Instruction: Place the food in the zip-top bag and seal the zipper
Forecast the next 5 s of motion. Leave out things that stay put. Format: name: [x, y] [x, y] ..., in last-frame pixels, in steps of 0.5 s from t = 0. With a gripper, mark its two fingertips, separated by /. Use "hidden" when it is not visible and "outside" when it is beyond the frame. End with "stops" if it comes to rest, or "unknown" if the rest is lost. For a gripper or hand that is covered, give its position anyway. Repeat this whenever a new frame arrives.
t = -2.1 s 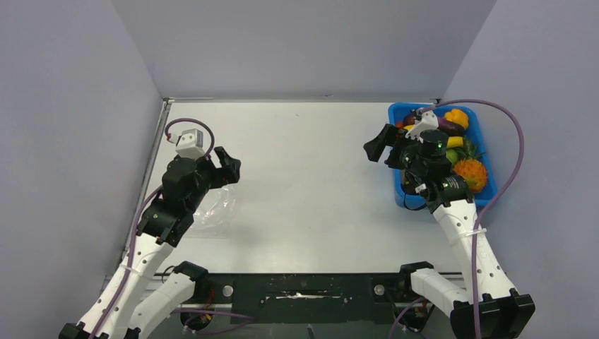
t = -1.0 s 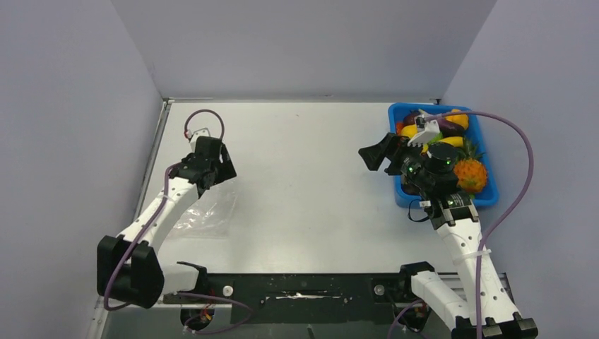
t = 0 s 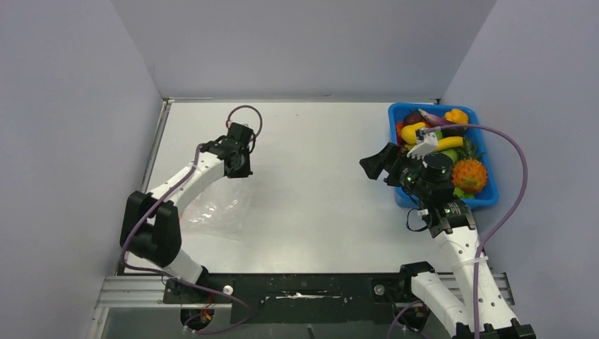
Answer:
clear zip-top bag with orange zipper: [217, 205] [262, 187] [275, 178] [259, 178] [255, 178] [255, 178] [255, 178] [259, 179] [268, 178] [277, 178] [279, 179]
robot's left gripper: [243, 176]/[243, 176] [279, 159]/[279, 159] [236, 175]/[236, 175] [201, 178]/[215, 169] [225, 171]/[240, 166] [245, 159]/[261, 155] [243, 168]/[257, 165] [263, 172]/[263, 172] [268, 165]/[268, 165] [275, 165]/[275, 165] [280, 165]/[280, 165]
robot's right gripper: [362, 161]/[384, 165] [353, 163]/[374, 166] [351, 162]/[372, 166] [347, 161]/[368, 165] [329, 170]/[349, 172] [332, 167]/[354, 168] [332, 166]/[355, 167] [331, 167]/[353, 168] [338, 156]/[356, 160] [328, 160]/[335, 161] [311, 171]/[317, 171]

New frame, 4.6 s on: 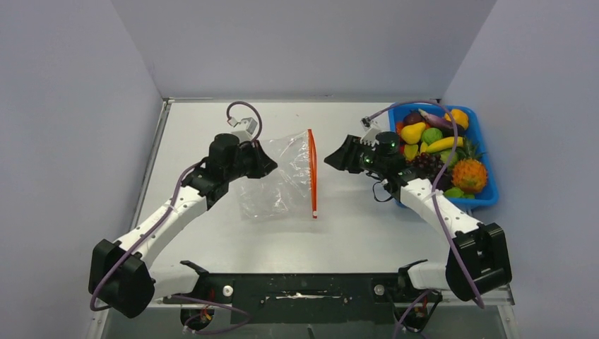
clear zip-top bag with orange zipper: [278, 178] [279, 179] [280, 181] [279, 180] [291, 177] [305, 172] [306, 166] [309, 162] [311, 161] [310, 163] [307, 164]
robot's left gripper: [276, 164]/[276, 164] [280, 165]/[280, 165] [279, 168]/[279, 168] [280, 168]/[280, 168] [281, 168]/[281, 168] [274, 165]/[288, 163] [295, 162]/[309, 162] [301, 161]/[315, 162] [300, 154]/[307, 155] [300, 154]/[304, 155] [294, 155]/[294, 155]
robot's right gripper: [326, 161]/[333, 162] [311, 172]/[318, 172] [328, 163]/[335, 163] [319, 170]/[324, 170] [315, 176]/[317, 176] [325, 171]/[325, 171] [323, 161]/[323, 161] [318, 154]/[318, 154] [317, 155]/[317, 155] [317, 160]/[317, 160] [323, 162]/[323, 162]

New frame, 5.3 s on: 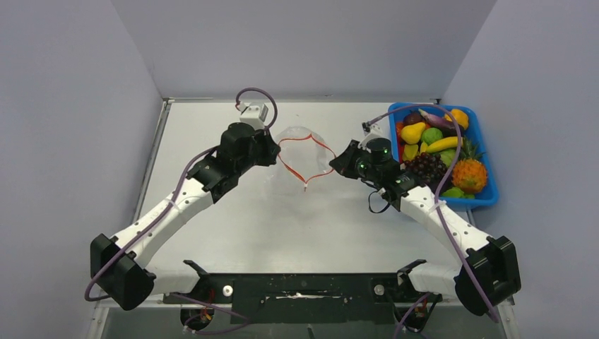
clear zip-top bag with orange zipper: [302, 163] [300, 167] [290, 169] [292, 168] [295, 169] [292, 169] [281, 173] [267, 178] [261, 178] [258, 175] [257, 173]
robot's left gripper: [278, 148]/[278, 148] [273, 152]/[273, 152] [281, 159]/[289, 161] [286, 159]/[294, 160] [282, 158]/[282, 158] [272, 160]/[272, 160] [270, 163]/[270, 163] [268, 167]/[268, 167] [264, 169]/[264, 169] [260, 167]/[260, 167] [260, 166]/[260, 166]
robot's right gripper: [333, 163]/[333, 163] [331, 165]/[331, 165] [318, 166]/[318, 166] [318, 165]/[318, 165] [327, 169]/[327, 169] [330, 170]/[340, 173] [358, 144]/[379, 150] [420, 131]/[444, 147] [427, 136]/[443, 146] [421, 124]/[437, 135] [418, 122]/[431, 130]

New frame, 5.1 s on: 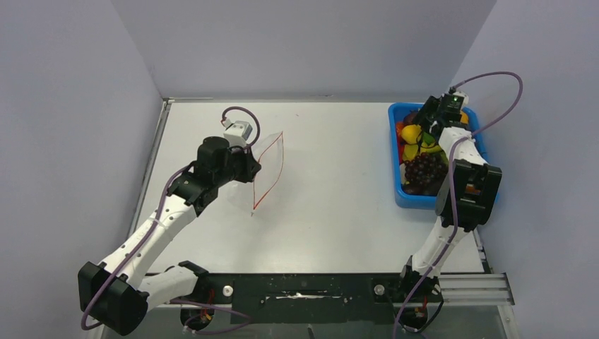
clear zip-top bag with orange zipper: [256, 173] [256, 172] [255, 170] [255, 170] [255, 170] [256, 169] [262, 166] [272, 162] [280, 161] [282, 162] [288, 165]
yellow toy pear: [413, 132] [410, 135] [409, 136] [409, 137] [409, 138] [410, 140] [399, 141] [357, 144] [322, 146] [307, 145] [304, 148]
dark purple toy plum: [413, 119] [410, 119] [409, 119] [409, 120] hidden hidden hidden hidden [409, 139] stops
robot's left gripper: [260, 166]/[260, 166] [259, 165]/[259, 165] [258, 163]/[258, 163] [257, 162]/[257, 162] [257, 163]/[257, 163] [257, 161]/[257, 161] [262, 158]/[262, 158] [272, 155]/[272, 155] [280, 151]/[280, 151] [284, 153]/[284, 153] [287, 154]/[287, 154]
robot's right gripper: [417, 121]/[429, 129] [410, 127]/[419, 133] [407, 128]/[422, 136] [408, 129]/[418, 135] [407, 130]/[417, 134] [411, 131]/[422, 134] [397, 127]/[410, 129] [350, 129]/[363, 127] [317, 138]/[327, 135] [300, 136]/[308, 132] [303, 142]/[312, 138]

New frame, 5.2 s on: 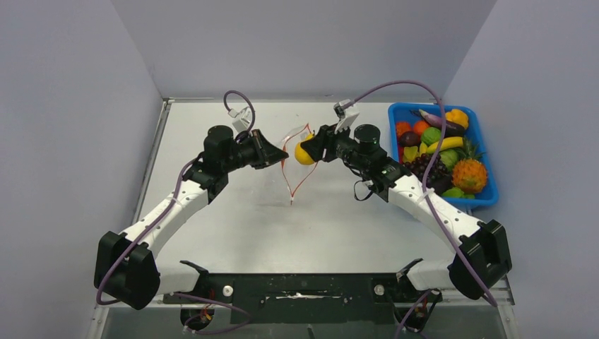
clear zip-top bag with orange zipper: [290, 167] [288, 170] [284, 170] [281, 170] [279, 172] [277, 173] [275, 171] stops
yellow toy pear: [306, 151] [274, 184] [271, 188] [269, 186] stops
robot's left gripper: [287, 154]/[287, 154] [288, 155]/[288, 155] [283, 156]/[283, 156] [275, 161]/[275, 161] [272, 161]/[272, 161] [271, 165]/[271, 165] stops
robot's right gripper: [304, 144]/[313, 140] [296, 154]/[313, 150] [303, 152]/[327, 147] [365, 131]/[390, 139] [401, 141]/[420, 150] [425, 148]/[443, 159] [427, 143]/[437, 148] [421, 144]/[428, 147] [417, 147]/[423, 149] [414, 149]/[419, 151] [413, 147]/[416, 148]

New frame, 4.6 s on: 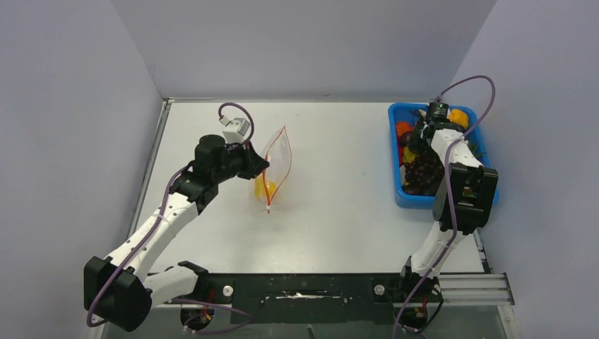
robot's right gripper: [413, 149]/[418, 151] [413, 147]/[416, 148] [410, 146]/[412, 146] [414, 145]/[415, 145] [418, 143]/[418, 143] [416, 138]/[431, 141] [408, 140]/[428, 143] [408, 145]/[427, 147] [410, 147]/[422, 148] [410, 146]/[419, 147] [414, 139]/[423, 139]

